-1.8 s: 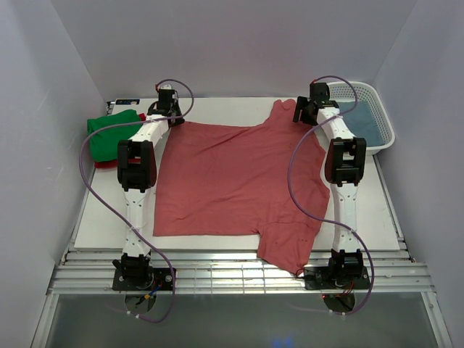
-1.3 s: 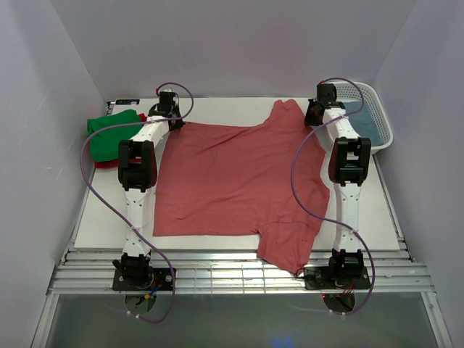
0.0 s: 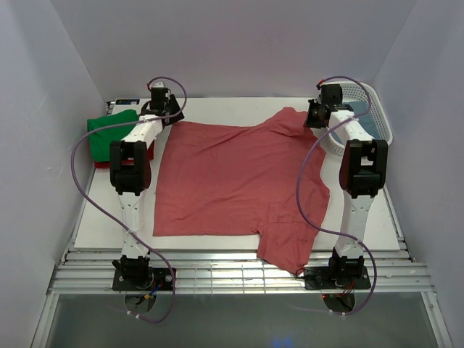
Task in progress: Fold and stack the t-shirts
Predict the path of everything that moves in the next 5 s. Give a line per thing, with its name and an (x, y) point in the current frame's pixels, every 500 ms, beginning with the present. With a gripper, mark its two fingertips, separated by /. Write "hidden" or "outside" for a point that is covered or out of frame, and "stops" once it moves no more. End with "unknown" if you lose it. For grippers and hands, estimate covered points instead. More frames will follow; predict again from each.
salmon-red t-shirt: (245, 184) (245, 184) (245, 184) (245, 184) (245, 184) (245, 185) (245, 187) (245, 194) (245, 198) (245, 201) (245, 202)
robot's left gripper: (170, 120)/(182, 115) (172, 124)/(184, 118) (170, 121)/(183, 116) (172, 124)/(180, 121) (173, 123)/(176, 122) (174, 124)/(174, 124) (169, 130)/(169, 130) (164, 136)/(164, 136) (162, 149)/(162, 149) (161, 160)/(161, 160) (153, 177)/(162, 174)
robot's right gripper: (306, 124)/(306, 124) (304, 124)/(305, 124) (304, 126)/(304, 126) (303, 127)/(304, 127) (303, 127)/(304, 127) (302, 128)/(303, 128) (304, 137)/(305, 137) (307, 152)/(307, 152) (310, 161)/(311, 161) (313, 167)/(314, 167) (318, 181)/(325, 182)

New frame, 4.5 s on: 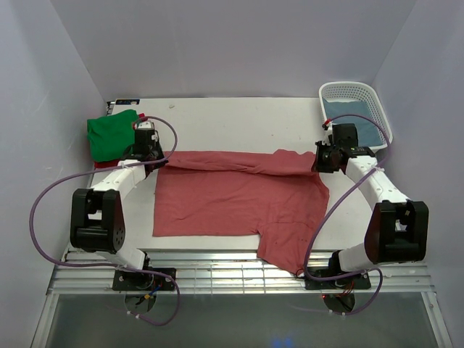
robot's left gripper: (161, 161)/(161, 161) (153, 177)/(162, 174) (161, 156)/(165, 154) (165, 164)/(168, 162) (166, 163)/(168, 162) (175, 165)/(177, 163) (181, 165)/(183, 164) (179, 167)/(182, 166) (174, 173)/(179, 171) (173, 177)/(178, 176) (173, 179)/(178, 177)
robot's right gripper: (314, 168)/(314, 168) (318, 181)/(325, 181) (311, 149)/(319, 150) (309, 154)/(312, 154) (310, 154)/(311, 154) (304, 190)/(305, 190) (306, 215)/(310, 216) (295, 201)/(303, 202) (284, 192)/(292, 193) (284, 184)/(286, 184) (275, 204)/(276, 204)

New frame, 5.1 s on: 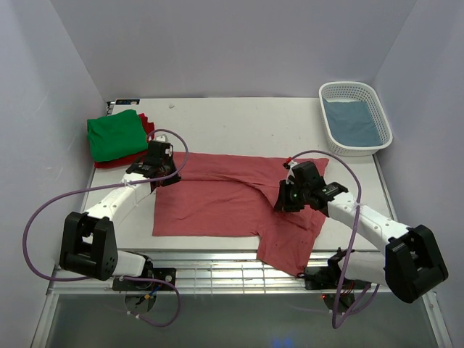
robot's left gripper: (173, 179)/(178, 178) (174, 180)/(179, 178) (173, 180)/(179, 178) (173, 181)/(178, 180) (173, 184)/(178, 182) (173, 187)/(178, 185) (160, 192)/(169, 189) (159, 211)/(172, 208) (155, 230)/(169, 224) (155, 238)/(169, 234) (156, 238)/(169, 234)
robot's right gripper: (274, 208)/(276, 208) (271, 212)/(275, 211) (272, 210)/(279, 209) (269, 205)/(276, 205) (264, 207)/(266, 206) (258, 221)/(262, 220) (272, 208)/(281, 208) (283, 237)/(293, 237) (286, 246)/(297, 247) (290, 251)/(300, 252) (292, 251)/(303, 252)

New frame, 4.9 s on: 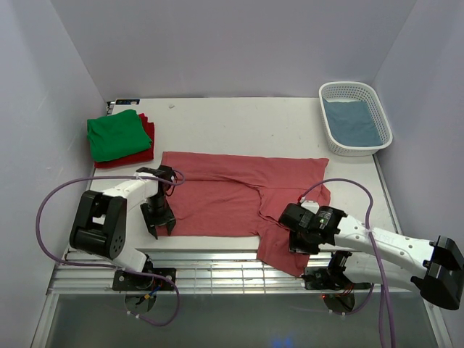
salmon-red t-shirt: (245, 204) (245, 204) (245, 204) (245, 204) (245, 204) (246, 203) (246, 203) (246, 203) (246, 203) (246, 200) (245, 194)
robot's left gripper: (156, 238)/(169, 234) (156, 237)/(167, 233) (152, 224)/(165, 215) (151, 241)/(162, 230) (150, 239)/(160, 228) (156, 230)/(158, 228) (157, 229)/(158, 227) (157, 229)/(159, 228) (157, 229)/(159, 227) (159, 220)/(160, 219) (161, 205)/(163, 204)
robot's right gripper: (292, 250)/(303, 252) (296, 255)/(307, 256) (286, 254)/(297, 254) (282, 253)/(293, 253) (282, 254)/(293, 254) (286, 256)/(297, 257) (292, 259)/(303, 259) (292, 262)/(304, 262) (294, 268)/(298, 268) (284, 252)/(284, 252) (290, 215)/(290, 215)

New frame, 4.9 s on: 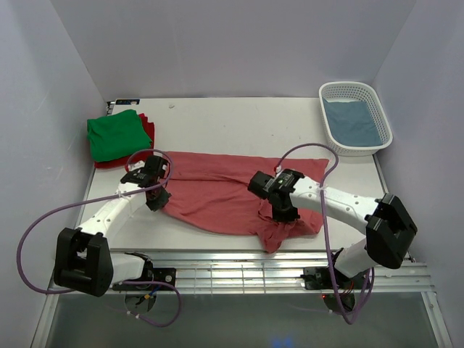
salmon-red t-shirt: (245, 195) (244, 189) (243, 185) (243, 184) (243, 182) (243, 181) stops
robot's left gripper: (161, 206)/(162, 205) (166, 191)/(168, 190) (168, 185)/(170, 184) (165, 184)/(167, 183) (165, 176)/(166, 175) (165, 179)/(166, 179) (156, 154)/(163, 151) (190, 175)/(197, 173) (206, 186)/(213, 184) (205, 187)/(211, 185) (203, 189)/(210, 188)
robot's right gripper: (288, 220)/(288, 220) (292, 192)/(293, 192) (298, 178)/(299, 178) (300, 175)/(301, 175) (299, 169)/(300, 169) (301, 167)/(302, 167) (303, 155)/(311, 153) (289, 182)/(297, 181) (273, 185)/(281, 184) (277, 186)/(278, 185) (264, 150)/(268, 149)

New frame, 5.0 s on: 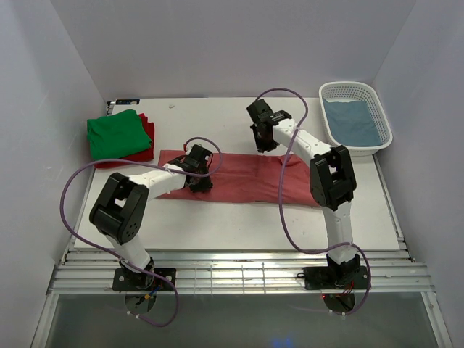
salmon-red t-shirt: (241, 178) (240, 179) (240, 180) (240, 180) (236, 182) (231, 183) (225, 182) (225, 182) (225, 182) (225, 180) (225, 178)
robot's left gripper: (203, 189)/(210, 188) (203, 191)/(209, 189) (192, 182)/(199, 181) (179, 195)/(185, 195) (183, 202)/(186, 201) (210, 230)/(214, 229) (244, 238)/(247, 238) (224, 218)/(224, 218) (202, 237)/(202, 237) (204, 239)/(204, 239) (235, 237)/(235, 237)
robot's right gripper: (264, 150)/(268, 149) (282, 155)/(288, 154) (297, 189)/(297, 189) (299, 201)/(300, 201) (300, 182)/(301, 182) (286, 152)/(287, 152) (275, 138)/(275, 139) (282, 113)/(282, 113) (255, 169)/(255, 169) (252, 172)/(253, 172) (251, 159)/(252, 159)

